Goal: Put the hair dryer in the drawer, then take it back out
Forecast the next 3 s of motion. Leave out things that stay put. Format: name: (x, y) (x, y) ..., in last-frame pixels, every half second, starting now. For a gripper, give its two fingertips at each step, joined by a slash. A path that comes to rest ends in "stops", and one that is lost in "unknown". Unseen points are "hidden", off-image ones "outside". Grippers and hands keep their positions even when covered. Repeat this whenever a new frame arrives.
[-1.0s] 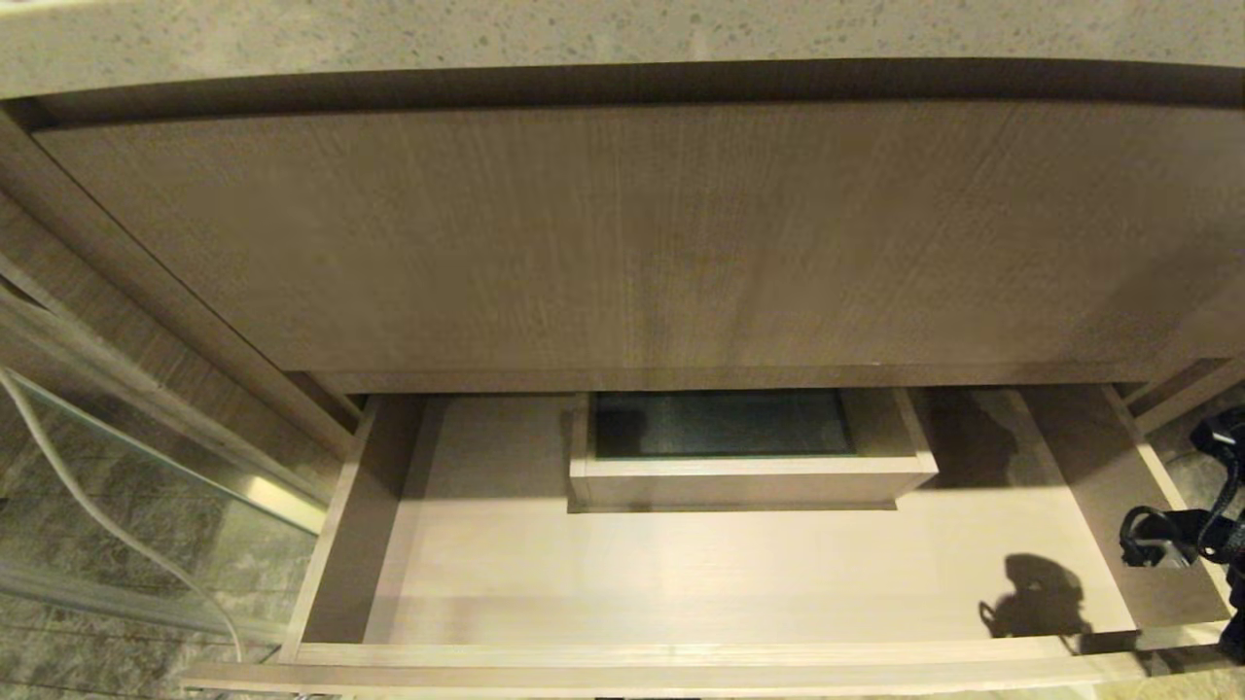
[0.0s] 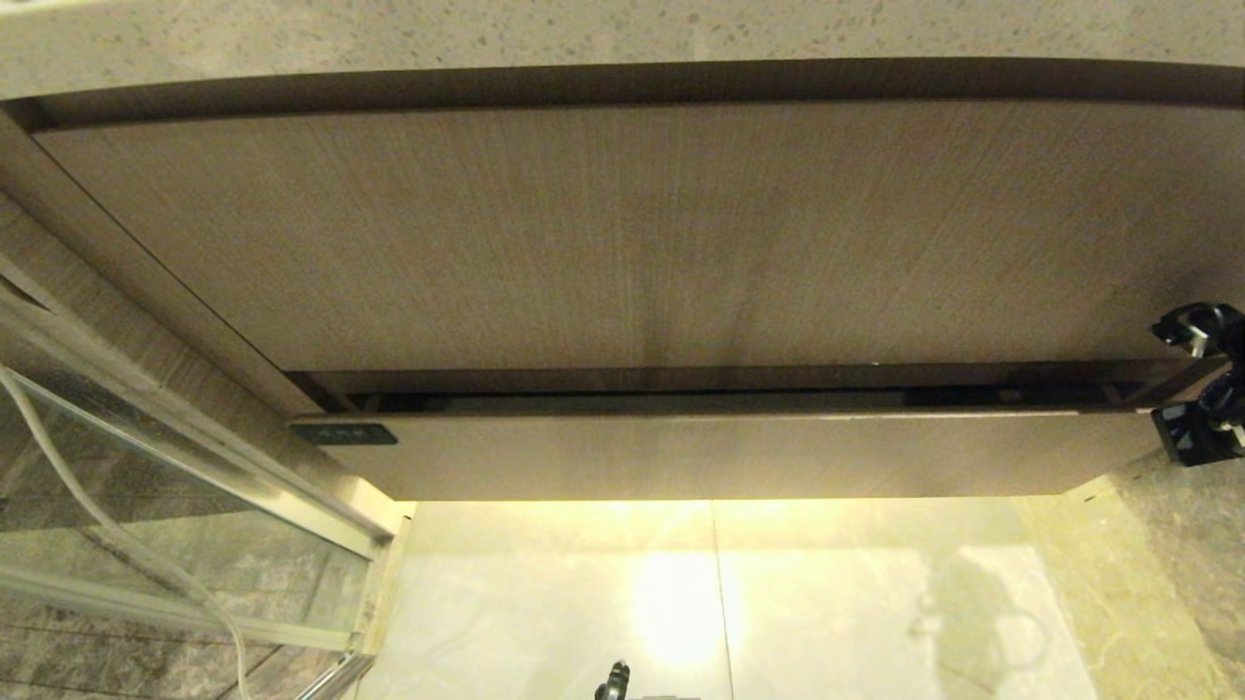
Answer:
light wooden drawer: (739, 443) (745, 422) stops
robot's right gripper: (1174, 434)/(1176, 434) (1227, 500)/(1230, 499) outside outside outside stops

